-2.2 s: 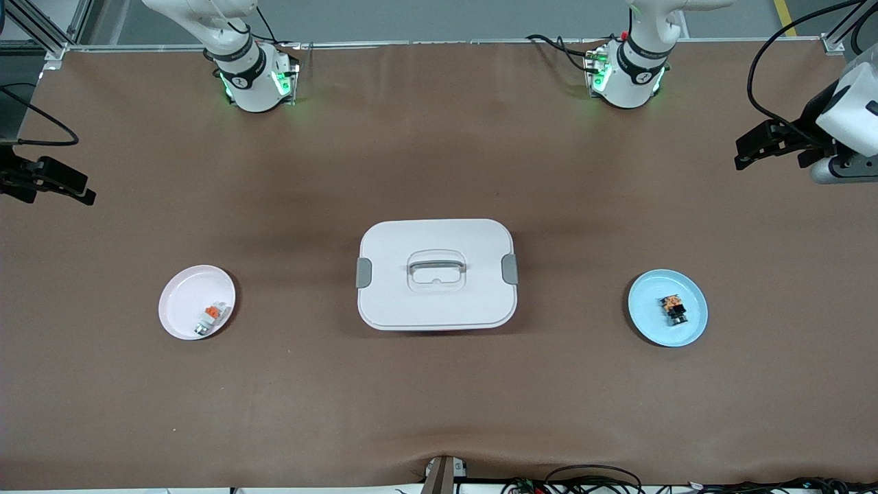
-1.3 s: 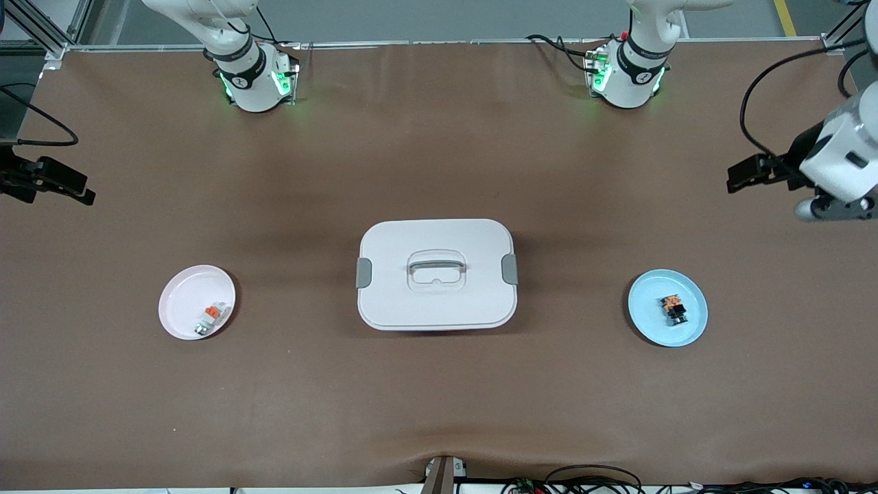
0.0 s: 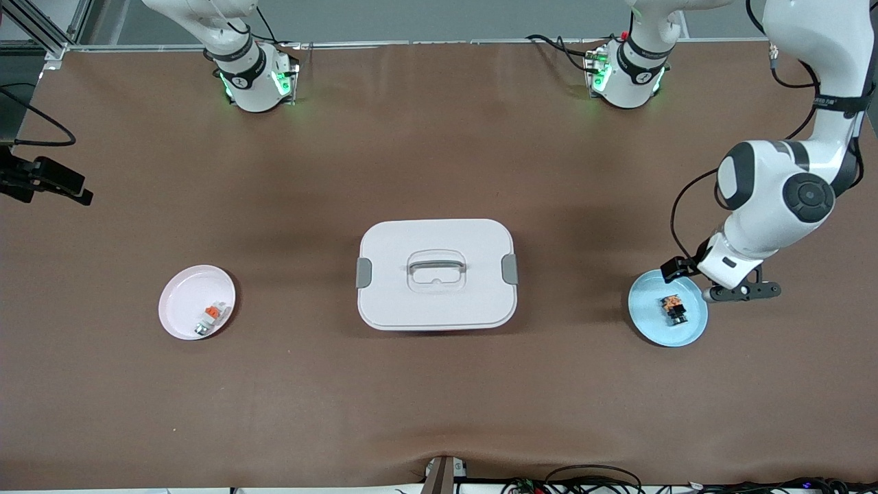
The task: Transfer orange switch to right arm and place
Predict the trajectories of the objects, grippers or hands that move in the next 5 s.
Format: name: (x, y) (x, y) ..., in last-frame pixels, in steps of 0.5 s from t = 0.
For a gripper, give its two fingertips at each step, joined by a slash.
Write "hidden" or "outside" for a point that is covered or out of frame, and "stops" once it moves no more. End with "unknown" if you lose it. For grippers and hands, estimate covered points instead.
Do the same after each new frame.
orange and black switch: (674, 309) (674, 309) (674, 309) (674, 309) (674, 309) (674, 309) (674, 309) (669, 310) (640, 312) (572, 296) (481, 254)
robot's left gripper: (667, 281)/(707, 278) (673, 291)/(715, 300) (679, 290)/(715, 314) (672, 286)/(695, 320) (673, 288)/(688, 323) (668, 291)/(681, 326) (666, 294)/(679, 327) (669, 303)/(681, 330) (635, 303)/(647, 332) (573, 296)/(582, 330) (475, 244)/(484, 280)

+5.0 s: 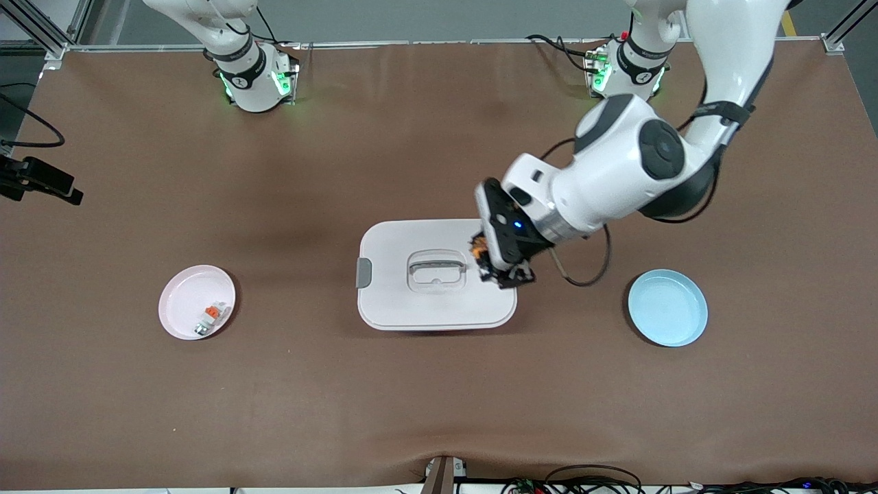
orange and black switch: (481, 254) (424, 220) (405, 212) (397, 213) (390, 215) (394, 211) stops
robot's left gripper: (476, 244)/(485, 280) (411, 204)/(420, 241) (402, 200)/(410, 238) (391, 201)/(398, 238) (386, 204)/(394, 239) (390, 207)/(397, 242) (394, 203)/(397, 237) stops
robot's right gripper: (24, 195)/(78, 199) (44, 192)/(89, 195) (122, 185)/(143, 178) (208, 199)/(227, 193) (285, 212)/(308, 207) (341, 213)/(367, 208) (359, 225)/(386, 220) (374, 230)/(403, 225) (368, 228)/(397, 219) (376, 222)/(404, 213) (382, 215)/(409, 205)

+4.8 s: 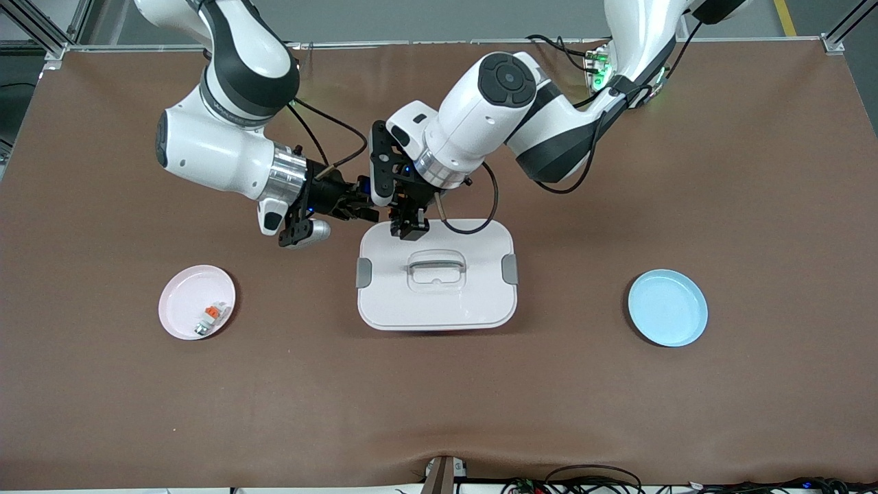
orange and black switch: (395, 206) (395, 206) (395, 207) (395, 209) (395, 209) (395, 211) (374, 236) (302, 253) (235, 255) (172, 256) (142, 264)
robot's left gripper: (391, 200)/(394, 234) (391, 200)/(394, 234) (392, 201)/(395, 234) (392, 201)/(395, 235) (392, 201)/(395, 235) (393, 195)/(397, 240) (393, 194)/(398, 239) (393, 187)/(406, 233) (412, 192)/(439, 236) (514, 213)/(555, 252) (592, 228)/(644, 250)
robot's right gripper: (379, 217)/(407, 207) (382, 215)/(410, 204) (389, 217)/(413, 207) (399, 216)/(411, 211) (399, 216)/(411, 211) (400, 216)/(411, 211) (375, 232)/(387, 227) (299, 250)/(313, 246) (210, 247)/(226, 243) (159, 251)/(176, 247) (129, 264)/(145, 255)

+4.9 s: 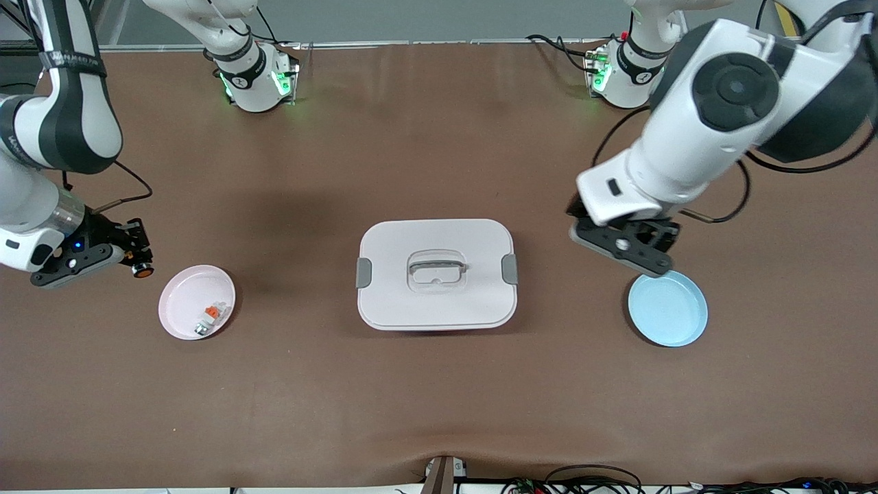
orange and black switch: (140, 263) (151, 271) (167, 287) (180, 295) stops
robot's left gripper: (577, 228)/(627, 251) (704, 242)/(764, 252) (759, 247)/(820, 252) (787, 239)/(845, 238) (779, 235)/(837, 229) (785, 226)/(847, 218) (768, 196)/(831, 188) (746, 177)/(806, 170) (745, 173)/(804, 166) (746, 168)/(806, 160) (746, 164)/(806, 157)
robot's right gripper: (131, 261)/(148, 254) (140, 276)/(150, 262) (157, 297)/(163, 282) (176, 304)/(180, 290) (172, 308)/(177, 295) (177, 306)/(182, 293) (179, 309)/(187, 291) (173, 315)/(186, 280) (149, 314)/(170, 279) (112, 293)/(147, 267) (95, 274)/(137, 262)

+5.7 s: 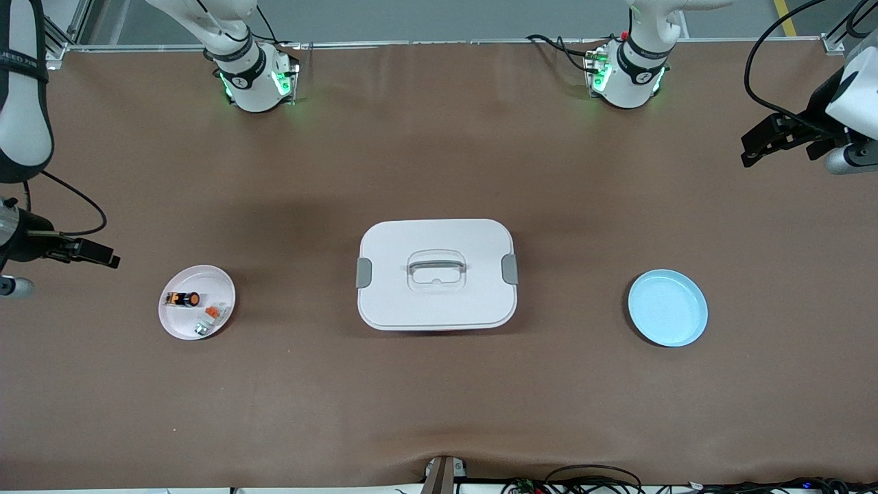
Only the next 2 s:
robot's right gripper: (70, 257)/(114, 262) (60, 234)/(108, 237) (47, 207)/(98, 209) (27, 189)/(81, 190) (28, 193)/(84, 194)

